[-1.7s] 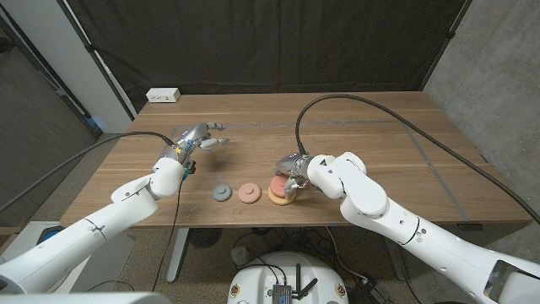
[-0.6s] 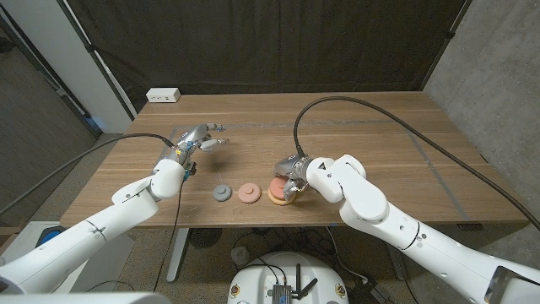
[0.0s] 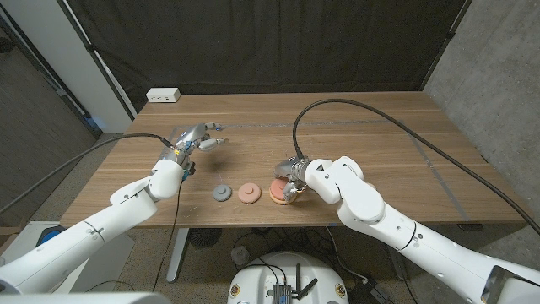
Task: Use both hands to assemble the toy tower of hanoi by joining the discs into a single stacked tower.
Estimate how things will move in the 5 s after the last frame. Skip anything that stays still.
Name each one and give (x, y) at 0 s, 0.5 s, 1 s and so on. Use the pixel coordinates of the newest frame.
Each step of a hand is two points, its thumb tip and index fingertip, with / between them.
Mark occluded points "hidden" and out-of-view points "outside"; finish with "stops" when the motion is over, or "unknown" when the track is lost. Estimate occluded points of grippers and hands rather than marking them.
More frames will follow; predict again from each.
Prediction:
left robot hand: (228, 140)/(224, 129) (227, 140)/(223, 129) (227, 140)/(223, 128) (226, 140)/(222, 128) (226, 138)/(222, 126) (227, 136)/(223, 124) (229, 133)/(225, 121) (232, 131)/(228, 120) (235, 131)/(230, 119) stops
right robot hand: (288, 200)/(276, 177) (289, 201)/(278, 176) (290, 201)/(279, 176) (290, 200)/(280, 175) (291, 197)/(282, 172) (293, 190)/(286, 166) (300, 184)/(294, 161) (312, 180)/(306, 157) (321, 178)/(317, 155) (330, 177)/(328, 155) (337, 179)/(335, 156)

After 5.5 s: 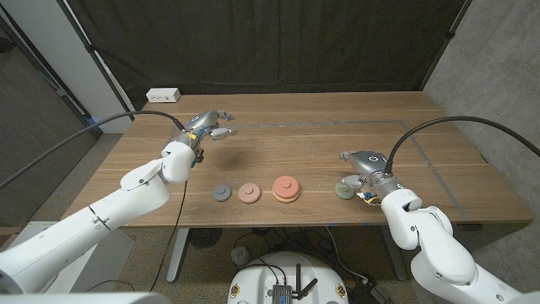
left robot hand: (236, 132)/(233, 119) (236, 137)/(235, 123) (236, 143)/(237, 127) (235, 149)/(238, 133) (236, 155)/(241, 139) (237, 164)/(242, 147) (238, 172)/(245, 155) (237, 181)/(248, 164) (236, 189)/(250, 168) (234, 194)/(251, 171) (235, 196)/(251, 174)

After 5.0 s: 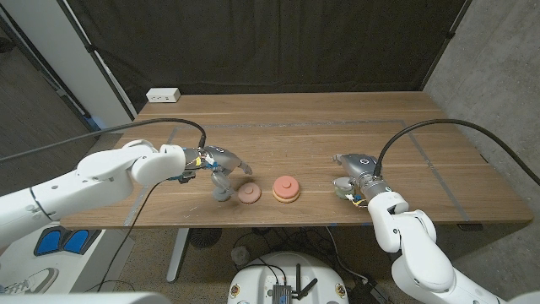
left robot hand: (235, 196)/(251, 174) (236, 199)/(254, 177) (238, 202)/(255, 180) (241, 204)/(258, 183) (243, 204)/(259, 184) (244, 204)/(260, 185) (245, 204)/(260, 185) (245, 204)/(260, 185) (245, 205)/(259, 185) (243, 205)/(258, 186) (243, 200)/(257, 180)

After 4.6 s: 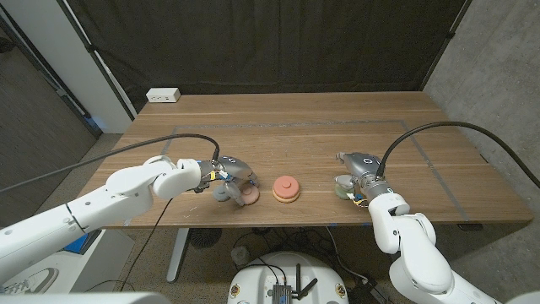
light pink disc: (247, 194) (248, 187) (248, 179) (254, 176) (260, 172) (269, 173) (278, 174) (284, 176) (286, 179) stops
left robot hand: (243, 205)/(257, 186) (243, 198)/(257, 179) (243, 192)/(258, 173) (248, 187)/(264, 169) (254, 182)/(270, 165) (263, 183)/(280, 166) (272, 185)/(289, 168) (278, 187)/(295, 170) (279, 189)/(298, 173) stops

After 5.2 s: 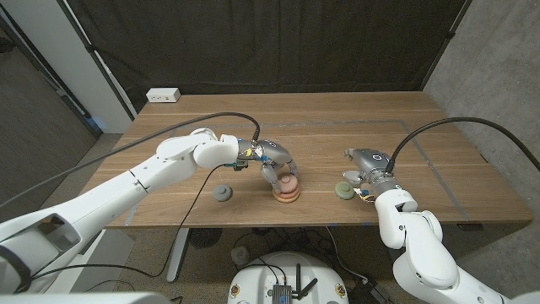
left robot hand: (279, 193)/(298, 177) (280, 193)/(300, 179) (280, 194)/(301, 180) (279, 194)/(301, 180) (277, 195)/(301, 180) (276, 195)/(301, 180) (274, 193)/(297, 176) (273, 190)/(291, 171) (266, 183)/(280, 165) (261, 177)/(271, 159) (255, 175)/(263, 156)

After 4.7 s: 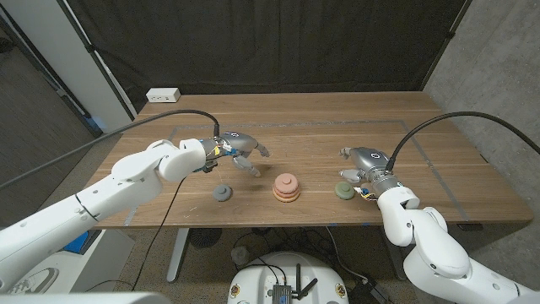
left robot hand: (259, 176)/(268, 156) (252, 175)/(259, 155) (246, 174)/(250, 154) (239, 172)/(243, 153) (234, 170)/(238, 153) (233, 168)/(236, 151) stops
right robot hand: (338, 173)/(339, 155) (338, 173)/(340, 155) (338, 173)/(340, 155) (338, 174)/(340, 155) (337, 177)/(339, 158) (338, 182)/(340, 161) (338, 187)/(342, 165) (338, 191)/(343, 168) (338, 195)/(344, 172) (338, 198)/(344, 175) (338, 200)/(345, 178)

